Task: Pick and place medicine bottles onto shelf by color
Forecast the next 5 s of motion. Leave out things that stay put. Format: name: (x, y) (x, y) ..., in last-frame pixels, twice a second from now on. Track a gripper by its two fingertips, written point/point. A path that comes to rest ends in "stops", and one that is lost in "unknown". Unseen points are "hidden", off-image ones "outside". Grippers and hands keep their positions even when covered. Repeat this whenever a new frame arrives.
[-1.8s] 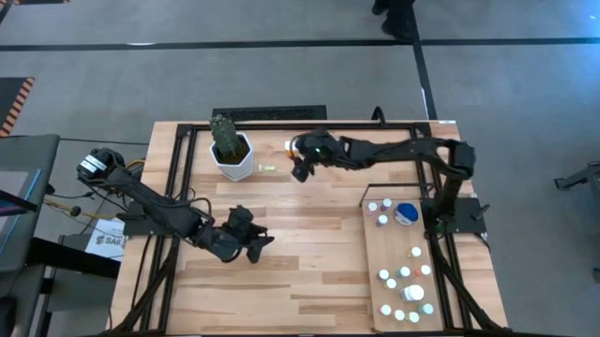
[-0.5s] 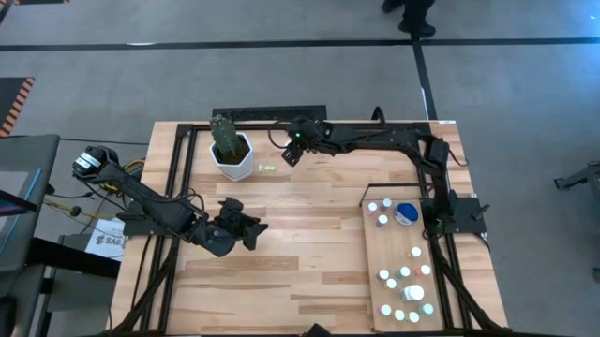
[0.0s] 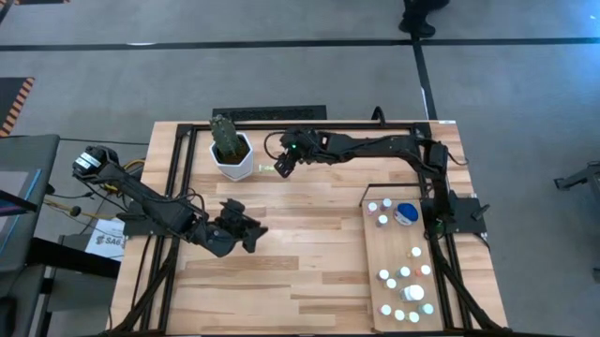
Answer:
orange bottle with white cap: hidden hidden (291, 149) (291, 149) (290, 148) (290, 146) (290, 146) hidden hidden hidden (356, 227)
robot's right gripper: (279, 156)/(289, 146) (280, 152)/(293, 144) (281, 151)/(297, 141) (284, 147)/(301, 136) (285, 151)/(299, 137) (283, 153)/(296, 139) (285, 152)/(295, 142) (287, 149)/(294, 142) (292, 149)/(300, 141) (301, 181)/(309, 171) (337, 223)/(346, 212)

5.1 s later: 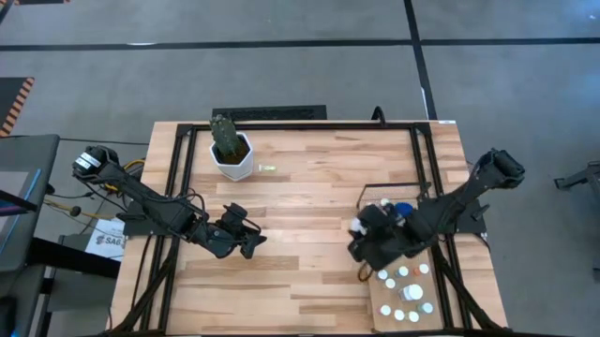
orange bottle with white cap: (356, 227) (382, 238) (397, 242) (397, 242) (397, 242) (397, 242) (397, 242) hidden (397, 242) stops
robot's left gripper: (260, 232)/(266, 238) (260, 233)/(266, 238) (260, 233)/(266, 238) (260, 233)/(266, 238) (260, 233)/(266, 238) (260, 233)/(266, 238) (260, 233)/(266, 238) (260, 233)/(266, 238) (260, 232)/(266, 238) (260, 232)/(266, 238) (262, 216)/(269, 222)
robot's right gripper: (346, 227)/(355, 216) (374, 236)/(386, 229) (390, 240)/(402, 234) (390, 239)/(402, 234) (389, 240)/(402, 234) (388, 238)/(405, 231) (387, 233)/(411, 224) (360, 215)/(381, 200) (331, 227)/(337, 199) (330, 217)/(334, 190) (333, 205)/(339, 179)

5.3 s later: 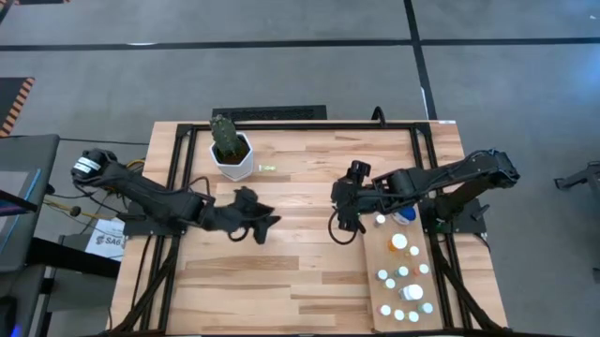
robot's left gripper: (273, 210)/(279, 217) (288, 199)/(291, 208) (290, 185)/(290, 195) (278, 164)/(278, 174) (270, 160)/(270, 169) (268, 168)/(268, 176) (268, 171)/(268, 174) (280, 185)/(279, 189) (293, 221)/(294, 225) (299, 231)/(301, 235) (305, 244)/(307, 248)
robot's right gripper: (333, 205)/(339, 179) (333, 205)/(339, 179) (333, 200)/(339, 175) (333, 189)/(342, 165) (333, 186)/(342, 162) (333, 186)/(342, 162) (333, 186)/(342, 162) (339, 187)/(348, 163) (348, 193)/(357, 170) (356, 222)/(365, 197) (357, 232)/(366, 207)

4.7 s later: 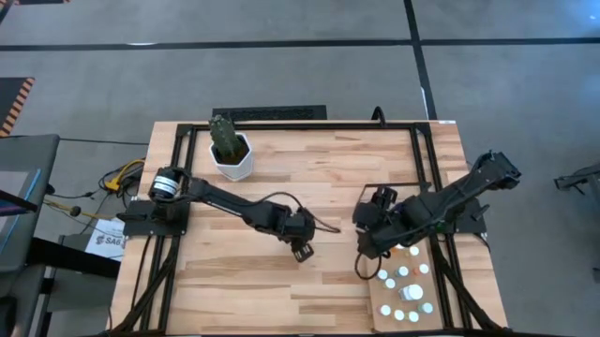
robot's left gripper: (303, 235)/(305, 239) (306, 238)/(309, 242) (305, 234)/(311, 242) (286, 233)/(292, 245) (291, 232)/(295, 244) (293, 230)/(291, 243) (296, 231)/(293, 243) (292, 236)/(291, 243) (277, 227)/(276, 234) (251, 211)/(249, 217) (262, 211)/(261, 217)
robot's right gripper: (358, 229)/(366, 203) (357, 233)/(365, 207) (357, 233)/(365, 208) (357, 234)/(365, 208) (357, 234)/(365, 208) (354, 235)/(362, 209) (354, 235)/(362, 209) (354, 235)/(362, 210) (350, 227)/(359, 202) (348, 217)/(357, 193) (340, 224)/(341, 198)

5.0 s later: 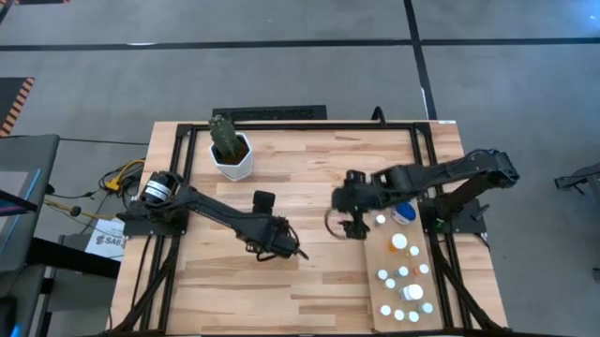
pale yellow bottle with white cap: hidden (281, 202) (294, 204) (298, 209) (302, 213) (305, 212) (307, 214) (307, 213) (308, 213) (307, 213) (316, 195)
robot's left gripper: (262, 211)/(261, 217) (274, 199)/(272, 203) (286, 195)/(284, 196) (291, 205)/(289, 207) (293, 207)/(291, 208) (295, 205)/(293, 207) (299, 203)/(297, 205) (299, 202)/(296, 204) (300, 201)/(298, 203) (300, 199)/(298, 202) (303, 195)/(300, 200)
robot's right gripper: (340, 224)/(341, 198) (315, 225)/(312, 207) (307, 231)/(303, 213) (309, 228)/(304, 211) (312, 229)/(306, 212) (310, 226)/(304, 210) (309, 233)/(302, 215) (311, 233)/(308, 218) (310, 229)/(308, 218) (309, 223)/(308, 219) (308, 217)/(307, 213)

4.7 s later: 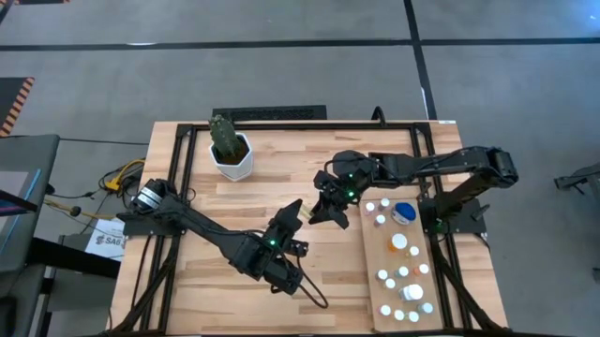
pale yellow bottle with white cap: (307, 213) (322, 183) (344, 154) (376, 126) (373, 138) (367, 178) (361, 184) (356, 188) (337, 189) (322, 193) (316, 196)
robot's left gripper: (301, 199)/(298, 202) (304, 189)/(301, 196) (304, 170)/(308, 186) (356, 179)/(358, 196) (365, 181)/(366, 201) (356, 189)/(359, 209) (325, 179)/(328, 198) (325, 187)/(326, 206) (322, 185)/(323, 205) (321, 185)/(324, 203) (322, 194)/(323, 203)
robot's right gripper: (308, 221)/(308, 218) (309, 206)/(309, 202) (335, 161)/(337, 158) (371, 140)/(374, 136) (370, 147)/(371, 142) (363, 186)/(363, 179) (359, 196)/(359, 188) (352, 197)/(352, 189) (329, 198)/(330, 190) (318, 202)/(319, 194) (310, 204)/(312, 196)

